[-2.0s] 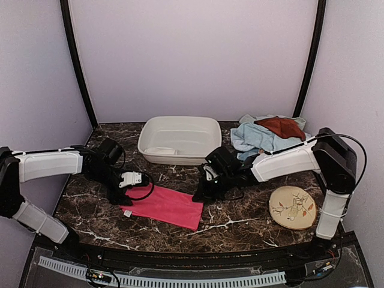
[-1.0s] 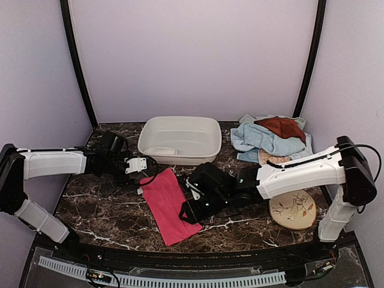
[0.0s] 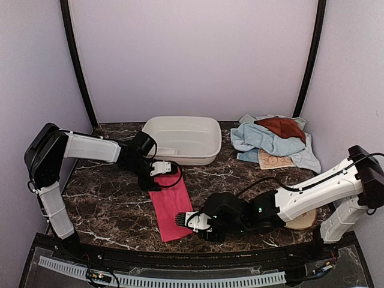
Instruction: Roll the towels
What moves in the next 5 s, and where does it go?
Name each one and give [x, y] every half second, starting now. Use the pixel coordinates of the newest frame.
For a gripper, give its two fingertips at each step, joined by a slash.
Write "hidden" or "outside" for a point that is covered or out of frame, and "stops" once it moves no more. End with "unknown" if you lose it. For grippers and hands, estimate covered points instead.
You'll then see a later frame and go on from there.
robot's left gripper: [158, 174]/[159, 190] [148, 162]/[150, 182] [141, 186]/[141, 205] [143, 187]/[142, 205] [162, 204]/[159, 221] [164, 184]/[166, 198] [163, 187]/[165, 201] [164, 178]/[166, 194] [144, 144]/[152, 165] [134, 166]/[142, 186] [133, 179]/[137, 200]
robot's right gripper: [194, 231]/[196, 217] [185, 224]/[185, 218] [187, 220]/[188, 217] [191, 222]/[192, 221] [179, 222]/[179, 222] [183, 208]/[185, 206] [185, 229]/[185, 229] [186, 230]/[187, 228] [192, 195]/[210, 174] [192, 244]/[192, 224] [187, 237]/[187, 226]

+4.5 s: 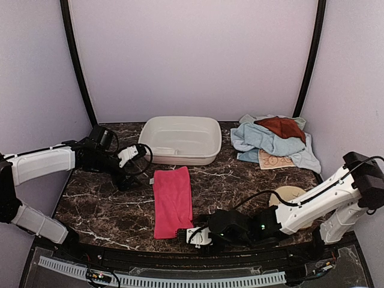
robot's left gripper: [134, 166]/[142, 185] [133, 179]/[137, 200] [134, 184]/[135, 206] [146, 199]/[141, 221] [156, 222]/[146, 242] [159, 221]/[155, 232] [156, 227]/[154, 232] [156, 226]/[155, 231] [157, 224]/[154, 233] [142, 206]/[139, 223] [155, 211]/[147, 229]
robot's right gripper: [191, 243]/[192, 222] [187, 237]/[187, 225] [183, 236]/[183, 235] [178, 234]/[178, 234] [175, 231]/[175, 231] [176, 230]/[176, 230] [186, 221]/[191, 214] [172, 242]/[174, 230] [173, 232]/[173, 229] [174, 227]/[174, 227] [175, 223]/[175, 223]

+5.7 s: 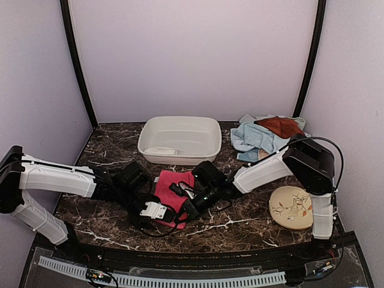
pink towel: [173, 197] [173, 196] [173, 194] [170, 198] [169, 199] [169, 199] [167, 196] [167, 194] stops
robot's left gripper: [163, 212]/[156, 229] [165, 212]/[160, 226] [165, 212]/[164, 215] [160, 220]/[159, 222] [160, 219]/[160, 220] [160, 219]/[160, 220] [157, 215]/[155, 220] [139, 199]/[138, 208] [150, 201]/[146, 216] [158, 199]/[155, 212] [159, 196]/[156, 210]
robot's right gripper: [177, 222]/[177, 222] [177, 220]/[177, 220] [184, 210]/[188, 209] [219, 164]/[240, 159] [181, 234]/[185, 210] [172, 233]/[169, 219] [167, 219]/[167, 218] [165, 214]/[165, 213] [167, 207]/[167, 207] [168, 204]/[168, 204] [170, 203]/[171, 203]

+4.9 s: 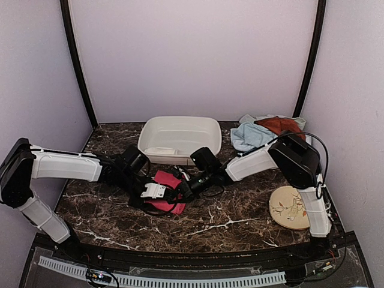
pink towel: [167, 191] [167, 191] [170, 190] [169, 195] [168, 199] [168, 200] [165, 198] [162, 197] [164, 195] [165, 197] [167, 197]
robot's left gripper: [160, 197]/[156, 210] [162, 195]/[158, 209] [165, 198]/[165, 201] [164, 205]/[163, 208] [163, 211]/[162, 213] [163, 211]/[162, 213] [160, 207]/[158, 212] [140, 178]/[140, 195] [146, 185]/[143, 207] [161, 194]/[155, 213] [164, 190]/[160, 204]
robot's right gripper: [170, 203]/[170, 203] [170, 202]/[171, 203] [173, 197]/[175, 198] [197, 188]/[213, 180] [196, 203]/[212, 179] [173, 234]/[169, 212] [173, 215]/[173, 205] [171, 208]/[172, 204] [171, 203]/[172, 201] [169, 203]/[170, 203] [169, 198]/[173, 198]

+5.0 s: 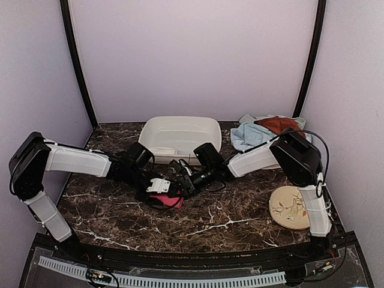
pink towel: [167, 197] [166, 194] [163, 193] [160, 193] [155, 192] [157, 193] [152, 190] [142, 186] [139, 189] [140, 186] [151, 136]
robot's left gripper: [164, 190]/[160, 204] [164, 190]/[161, 201] [165, 192]/[162, 201] [163, 190]/[157, 204] [142, 177]/[140, 194] [137, 165]/[134, 185] [144, 166]/[139, 189] [144, 165]/[139, 185] [148, 173]/[142, 191] [146, 183]/[145, 186] [144, 134]/[144, 138]
robot's right gripper: [169, 197]/[173, 198] [191, 196]/[205, 183] [178, 220]/[180, 194] [172, 203]/[174, 190] [167, 201]/[169, 194] [168, 201]/[171, 195] [167, 195]/[170, 189] [157, 188]/[159, 180] [155, 187]/[156, 179] [155, 188]/[156, 181] [190, 153]/[210, 130]

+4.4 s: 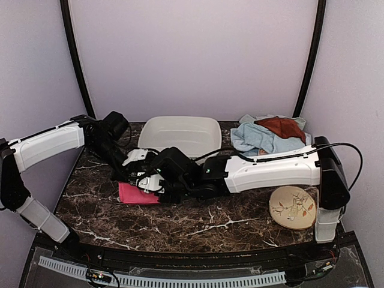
pink towel: [138, 193] [149, 142] [157, 115] [160, 125] [164, 135] [165, 141] [165, 142] [165, 142] [164, 143] [162, 143] [160, 144]
robot's left gripper: [146, 183]/[145, 185] [145, 146]/[145, 150] [167, 101]/[168, 105] [171, 125]/[171, 129] [168, 134]/[168, 137] [168, 132]/[166, 144] [166, 134]/[163, 149] [166, 120]/[165, 138] [173, 121]/[177, 136] [171, 123]/[175, 137] [167, 124]/[174, 140]
robot's right gripper: [155, 188]/[156, 180] [180, 165]/[195, 140] [227, 143]/[253, 129] [229, 156]/[254, 142] [228, 158]/[252, 144] [228, 159]/[253, 146] [229, 160]/[253, 146] [230, 162]/[254, 147] [229, 162]/[253, 149] [229, 163]/[254, 149] [233, 163]/[257, 150]

